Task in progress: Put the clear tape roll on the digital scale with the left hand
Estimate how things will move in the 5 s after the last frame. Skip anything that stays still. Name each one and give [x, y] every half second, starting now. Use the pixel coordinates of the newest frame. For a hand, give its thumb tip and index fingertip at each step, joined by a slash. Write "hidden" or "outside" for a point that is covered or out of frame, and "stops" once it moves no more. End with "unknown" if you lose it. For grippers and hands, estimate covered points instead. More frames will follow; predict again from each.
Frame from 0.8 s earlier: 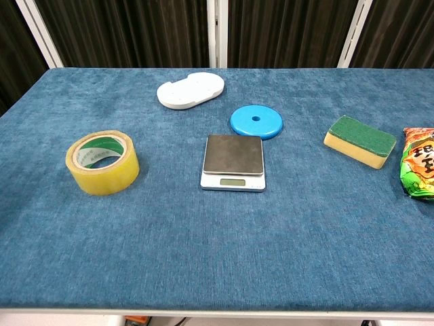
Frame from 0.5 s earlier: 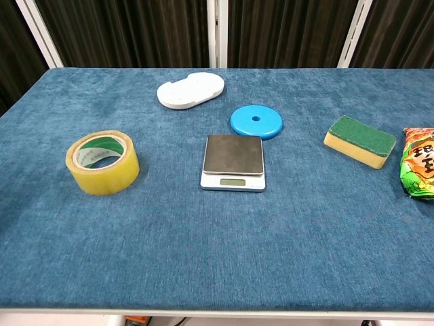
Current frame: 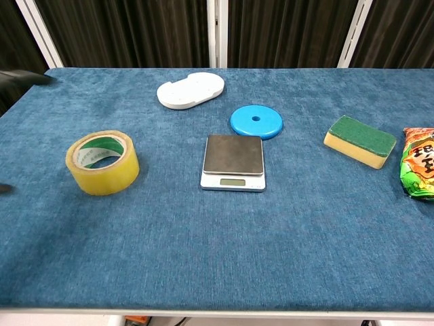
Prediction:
yellowish clear tape roll: [102, 162] [102, 162] [102, 162] [102, 162] [102, 162] [102, 162] [102, 162] [102, 162] [102, 162] [103, 162] [124, 148]
white and black left robot hand: [12, 188]/[54, 81] [119, 223]/[164, 133] [182, 245]/[227, 167] [178, 247]/[220, 171] [179, 243]/[219, 173] [186, 240]/[224, 177] [177, 223]/[223, 149] [139, 195]/[176, 110] [111, 185]/[138, 107] [111, 192]/[136, 121] [135, 172]/[154, 121]

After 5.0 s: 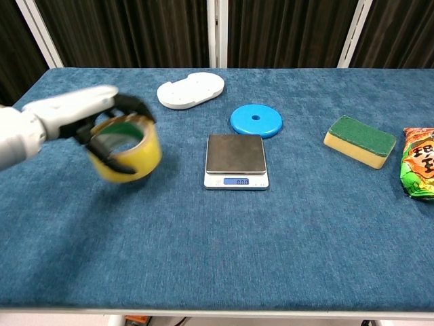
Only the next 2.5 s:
yellowish clear tape roll: [124, 148] [182, 144] [230, 141] stops
white and black left robot hand: [135, 172]/[154, 121] [195, 168]/[213, 119] [243, 165]/[262, 113] [239, 162]/[263, 94] [146, 153]/[166, 73] [19, 149]/[28, 52]

